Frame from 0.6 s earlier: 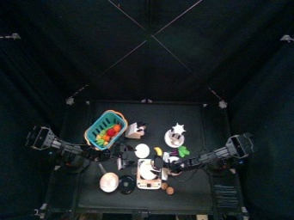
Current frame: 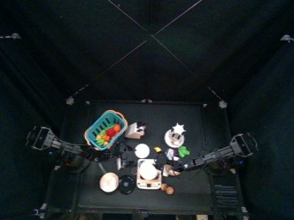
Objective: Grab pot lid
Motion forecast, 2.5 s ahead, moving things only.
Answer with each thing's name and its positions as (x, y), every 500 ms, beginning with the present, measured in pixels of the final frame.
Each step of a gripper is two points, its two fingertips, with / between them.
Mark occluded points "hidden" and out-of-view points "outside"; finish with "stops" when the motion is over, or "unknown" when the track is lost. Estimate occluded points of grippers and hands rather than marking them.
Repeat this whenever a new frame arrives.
robot's left gripper: (135, 150)/(136, 161) (135, 150)/(136, 161) (129, 163)/(127, 174) (128, 176)/(123, 187) (130, 182)/(125, 193) (129, 182)/(125, 192)
robot's right gripper: (154, 166)/(156, 155) (155, 166)/(157, 155) (154, 169)/(156, 158) (159, 164)/(161, 154) stops

